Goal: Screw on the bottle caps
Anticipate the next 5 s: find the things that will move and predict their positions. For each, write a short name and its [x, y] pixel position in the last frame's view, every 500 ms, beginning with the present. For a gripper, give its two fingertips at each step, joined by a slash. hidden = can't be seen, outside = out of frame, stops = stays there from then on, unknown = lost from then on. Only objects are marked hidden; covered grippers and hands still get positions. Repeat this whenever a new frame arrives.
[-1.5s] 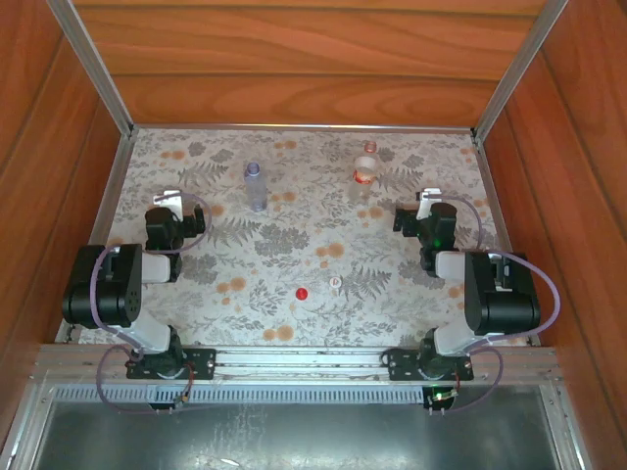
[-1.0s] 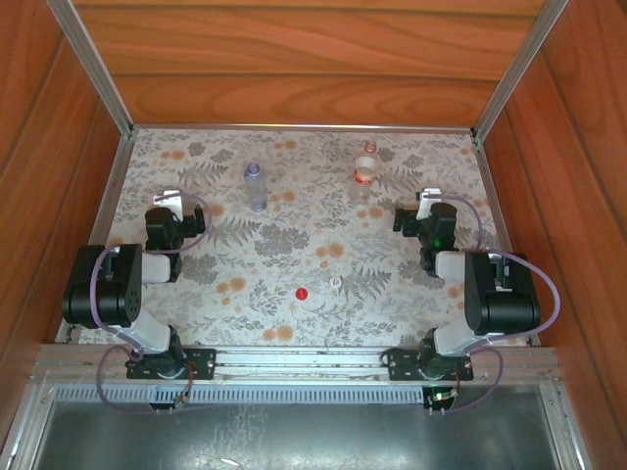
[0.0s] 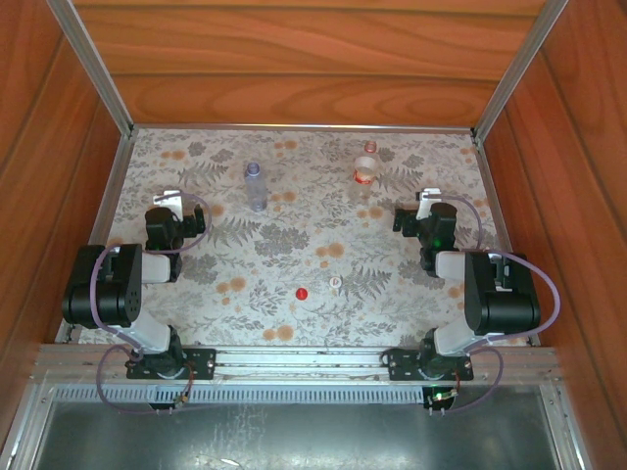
clear bluish plastic bottle: [256, 187] [256, 187] [256, 187] [256, 187] [256, 187] [259, 190] [284, 208] [296, 222] stops
robot's left gripper: [164, 206]/[198, 206] [161, 190]/[198, 191] [218, 188]/[247, 205] [236, 175]/[261, 192] [246, 171]/[266, 186] [258, 174]/[269, 185] [285, 191]/[292, 205] [299, 207]/[304, 223] [300, 206]/[306, 231] [298, 207]/[306, 236] [298, 206]/[305, 227]
robot's right gripper: [397, 207]/[429, 207] [398, 201]/[431, 200] [357, 219]/[386, 205] [325, 225]/[350, 207] [320, 225]/[345, 208] [322, 223]/[348, 208] [333, 203]/[363, 199] [340, 200]/[369, 197] stops

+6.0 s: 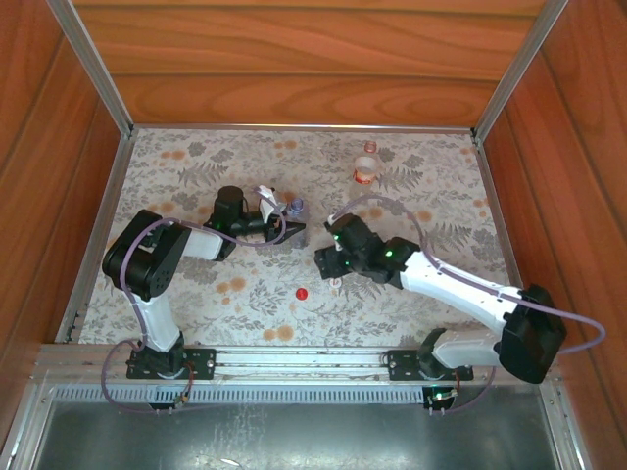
white bottle cap: [335, 282] hidden hidden hidden hidden hidden hidden hidden [306, 207] stops
robot's right gripper: [317, 259]/[345, 250] [328, 283]/[347, 278] [329, 283]/[346, 280] [328, 281]/[342, 279] [328, 282]/[340, 280] [330, 281]/[341, 279] [327, 256]/[339, 254] [311, 213]/[323, 210] [299, 205]/[311, 201] [297, 208]/[309, 205] [296, 209]/[308, 205]

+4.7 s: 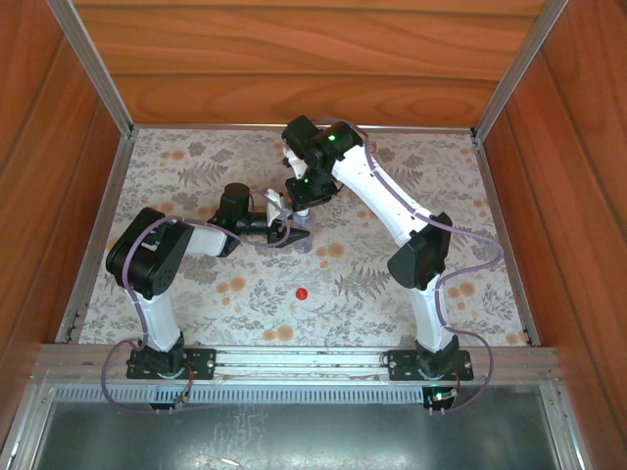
robot's right gripper: [296, 209]/[307, 206] [298, 209]/[310, 205] [299, 210]/[310, 205] [299, 211]/[311, 205] [299, 212]/[311, 206] [298, 213]/[313, 206] [296, 214]/[315, 207] [301, 206]/[311, 204] [302, 210]/[310, 208] [310, 214]/[313, 213] [310, 209]/[318, 208]

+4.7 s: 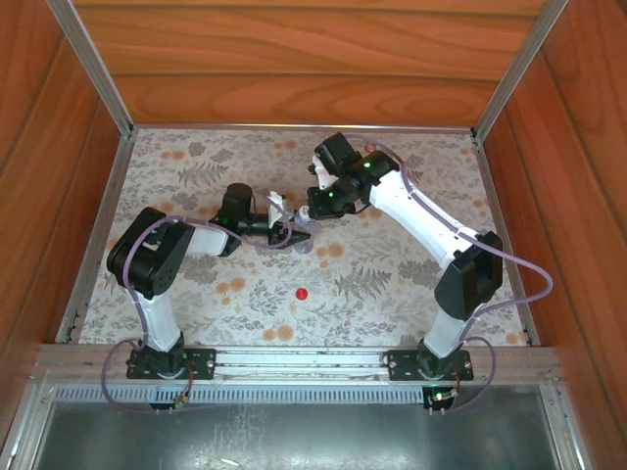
robot's right gripper: [309, 215]/[315, 215] [310, 204]/[315, 204] [310, 208]/[312, 208] [310, 216]/[317, 217] [307, 204]/[311, 205] [309, 224]/[312, 224] [308, 200]/[314, 200] [307, 207]/[309, 208] [310, 218]/[314, 218] [309, 222]/[322, 205] [302, 224]/[309, 209]

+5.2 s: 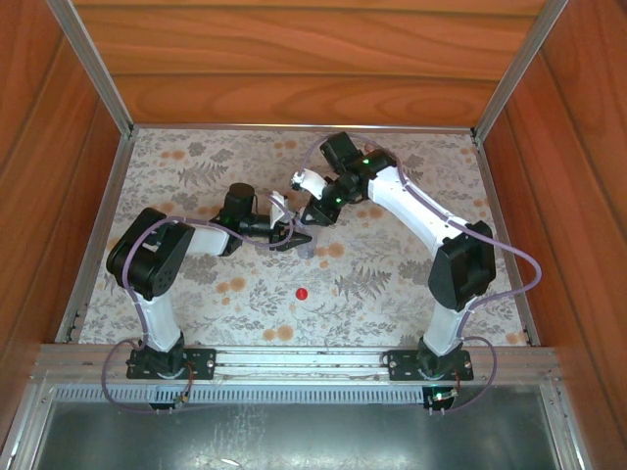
clear bluish plastic bottle: [307, 235] [301, 230] [299, 223] [297, 215] [295, 211] [292, 216] stops
white bottle cap: [308, 214] [307, 210] [308, 204] [310, 199] [311, 197] [308, 205] [307, 207] stops
robot's left gripper: [310, 222]/[311, 239] [310, 218]/[312, 242] [311, 201]/[313, 228] [313, 206]/[313, 222] [309, 206]/[309, 224] [306, 210]/[306, 226] [306, 213]/[305, 229] [304, 210]/[304, 226] [302, 205]/[303, 222] [303, 208]/[304, 225] [304, 211]/[304, 228]
robot's right gripper: [303, 223]/[308, 212] [304, 220]/[308, 211] [309, 205]/[314, 196] [308, 204]/[313, 195] [310, 213]/[319, 194] [310, 213]/[315, 190] [308, 216]/[310, 201] [306, 213]/[309, 204] [307, 208]/[315, 208] [312, 221]/[322, 204] [305, 216]/[307, 200]

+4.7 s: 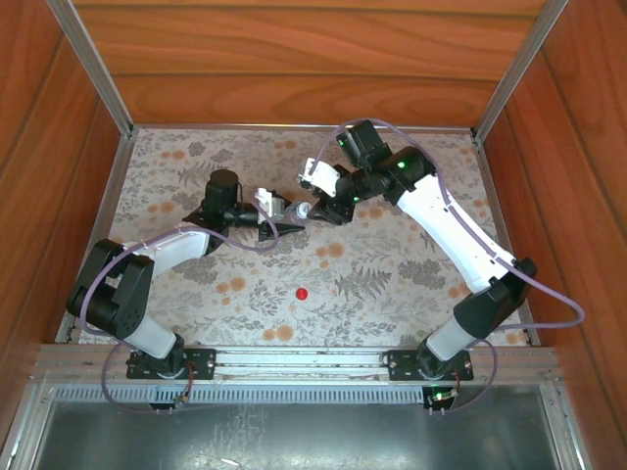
robot's right gripper: [309, 217]/[315, 197] [301, 217]/[303, 203] [301, 211]/[305, 202] [298, 202]/[316, 197] [309, 217]/[316, 192] [304, 221]/[308, 204] [305, 225]/[308, 211] [306, 223]/[308, 213] [301, 207]/[311, 204] [300, 206]/[313, 201] [297, 202]/[312, 193]

